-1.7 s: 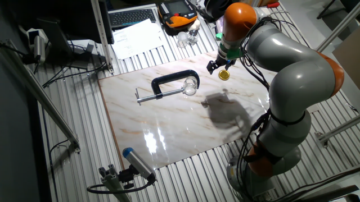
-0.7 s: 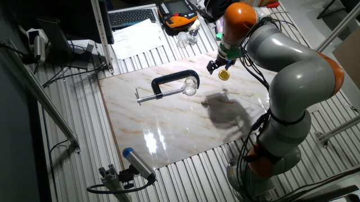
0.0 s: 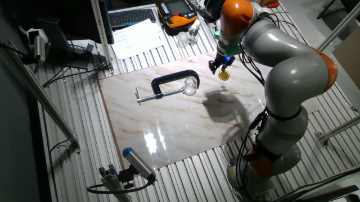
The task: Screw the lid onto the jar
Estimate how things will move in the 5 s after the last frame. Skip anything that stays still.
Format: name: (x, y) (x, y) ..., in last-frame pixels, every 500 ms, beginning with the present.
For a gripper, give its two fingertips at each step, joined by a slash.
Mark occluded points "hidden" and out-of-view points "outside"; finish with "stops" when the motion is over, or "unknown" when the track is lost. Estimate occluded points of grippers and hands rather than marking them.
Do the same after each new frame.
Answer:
gripper: (213, 72)/(221, 70) (216, 72)/(218, 71) (217, 71)/(217, 71) (218, 68)/(218, 68) (219, 67)/(219, 67) (219, 67)/(219, 67) (221, 66)/(221, 66) (224, 64)/(224, 64) (227, 62)/(227, 62) stops

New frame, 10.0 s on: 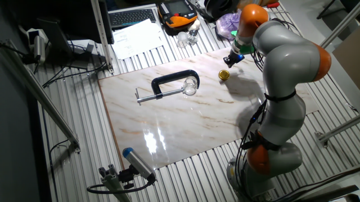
gripper: (228, 66)/(228, 66) (227, 68)/(227, 68) (227, 70)/(227, 70) (227, 70)/(227, 70) (227, 70)/(227, 70) (227, 70)/(227, 70) (227, 70)/(227, 70) (226, 69)/(226, 69) (226, 70)/(226, 70) (225, 71)/(225, 71) (222, 72)/(228, 71)

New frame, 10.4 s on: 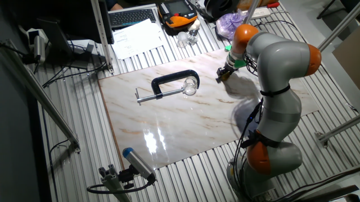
gold jar lid: (224, 75) (224, 75) (225, 74) (225, 73) (223, 73) (221, 72) (218, 72) (215, 72) (212, 73) stops
gripper: (219, 76)/(228, 73) (219, 76)/(228, 73) (220, 76)/(229, 73) (220, 75)/(229, 72) (218, 74)/(228, 72) (216, 73)/(226, 71) (212, 73)/(222, 71) (208, 73)/(219, 72) (207, 73)/(217, 72) stops

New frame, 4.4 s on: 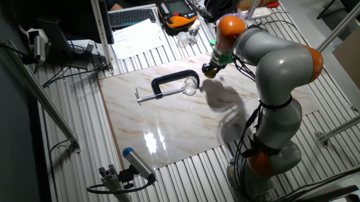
gold jar lid: (210, 73) (210, 72) (210, 72) (210, 72) (210, 72) (210, 72) (208, 72) (204, 72) (198, 74) (195, 76) (193, 78)
gripper: (205, 74)/(215, 72) (204, 73)/(215, 71) (204, 73)/(215, 71) (204, 73)/(214, 70) (205, 73)/(215, 70) (204, 72)/(215, 71) (203, 73)/(213, 71) (198, 72)/(209, 71) (193, 74)/(203, 72) (189, 77)/(200, 76) (188, 79)/(198, 78)

